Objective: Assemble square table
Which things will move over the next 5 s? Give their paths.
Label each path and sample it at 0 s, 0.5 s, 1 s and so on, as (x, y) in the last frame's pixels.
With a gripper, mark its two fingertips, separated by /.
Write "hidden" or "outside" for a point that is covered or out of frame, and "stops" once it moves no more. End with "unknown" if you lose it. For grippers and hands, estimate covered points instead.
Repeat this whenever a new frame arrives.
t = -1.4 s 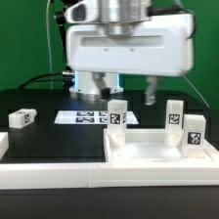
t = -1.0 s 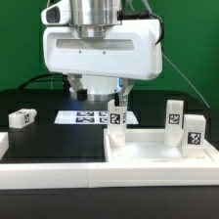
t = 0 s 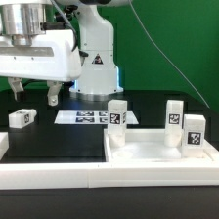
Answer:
white table leg: (23, 118) (23, 118) (23, 118) (23, 118) (23, 118) (23, 118) (23, 118) (23, 118) (24, 118) (28, 113) (32, 104)
gripper: (23, 101)/(48, 105) (7, 103)/(35, 104) outside/(23, 104) outside/(24, 106) outside/(21, 108) outside/(23, 109) (3, 114)/(26, 116) (7, 116)/(29, 118) (14, 120)/(29, 122) (17, 120)/(27, 121) (24, 102)/(35, 103)

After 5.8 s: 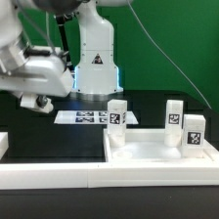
white table leg: (36, 103) (39, 104) (57, 100) (69, 100) (81, 101) (90, 102) (101, 103) (104, 107) (107, 111) (120, 113) (125, 114)
gripper: (29, 101)/(41, 103) (30, 102)/(43, 103) (47, 94)/(63, 95) (52, 95)/(67, 96) (72, 91)/(89, 92) (78, 94)/(96, 95) (92, 92)/(111, 93) (102, 98)/(121, 99) (101, 98)/(120, 100) (115, 100)/(135, 102) (117, 102)/(136, 103)

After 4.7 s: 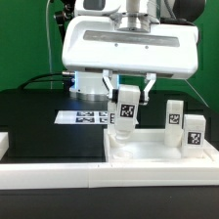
white table leg: (127, 114) (124, 115) (125, 118) (125, 119) (126, 125) (125, 130) (126, 133) (120, 134) (118, 134) (118, 135) (117, 135)
gripper: (117, 101)/(137, 103) (114, 102)/(133, 104) (117, 106)/(137, 107) (116, 107)/(136, 108) (117, 113)/(137, 114) (116, 120)/(135, 121) (117, 125)/(136, 126) (114, 124)/(133, 125) (102, 123)/(144, 126) (99, 116)/(141, 119) (99, 115)/(142, 116)

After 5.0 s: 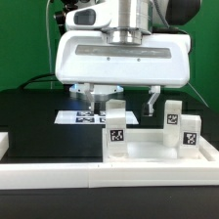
white square tabletop with attached legs: (156, 151) (156, 151) (156, 151) (156, 151) (156, 151) (153, 150) (151, 149) stops
gripper: (99, 115)/(142, 116) (92, 123)/(133, 122) (100, 124)/(142, 123) (101, 124)/(137, 123) (109, 123)/(128, 123) (111, 122)/(128, 125) (115, 122)/(128, 127) (114, 120)/(130, 129) (102, 120)/(134, 129) (98, 120)/(139, 124) (95, 117)/(137, 117)

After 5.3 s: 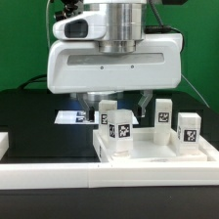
white table leg: (120, 134) (119, 134) (119, 134) (115, 135) (114, 135) (114, 135) (116, 135) (118, 135) (120, 136) (123, 136) (125, 136)
white square tabletop with attached legs: (151, 149) (150, 149) (150, 149) (147, 150) (147, 150) (147, 150) (148, 150) (150, 149) (153, 150) (155, 150) (157, 150)
gripper: (94, 119)/(135, 116) (97, 121)/(136, 118) (107, 120)/(125, 119) (105, 121)/(124, 121) (106, 121)/(123, 123) (109, 120)/(122, 124) (112, 120)/(121, 125) (118, 121)/(121, 126) (125, 122)/(120, 127) (131, 123)/(121, 127) (135, 121)/(119, 130)

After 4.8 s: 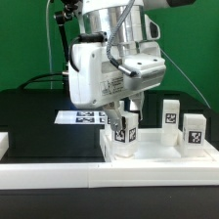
white square tabletop with attached legs: (157, 150) (157, 150) (157, 150) (157, 150) (157, 150) (157, 150) (157, 150) (157, 149) (158, 150) (160, 150) (162, 151)
gripper: (132, 123)/(122, 127) (137, 119)/(124, 130) (128, 121)/(130, 130) (118, 121)/(141, 130) (111, 122)/(146, 127) (112, 123)/(140, 126) (117, 124)/(134, 125) (118, 124)/(130, 127) (120, 123)/(126, 127) (122, 123)/(122, 128) (124, 123)/(116, 128)

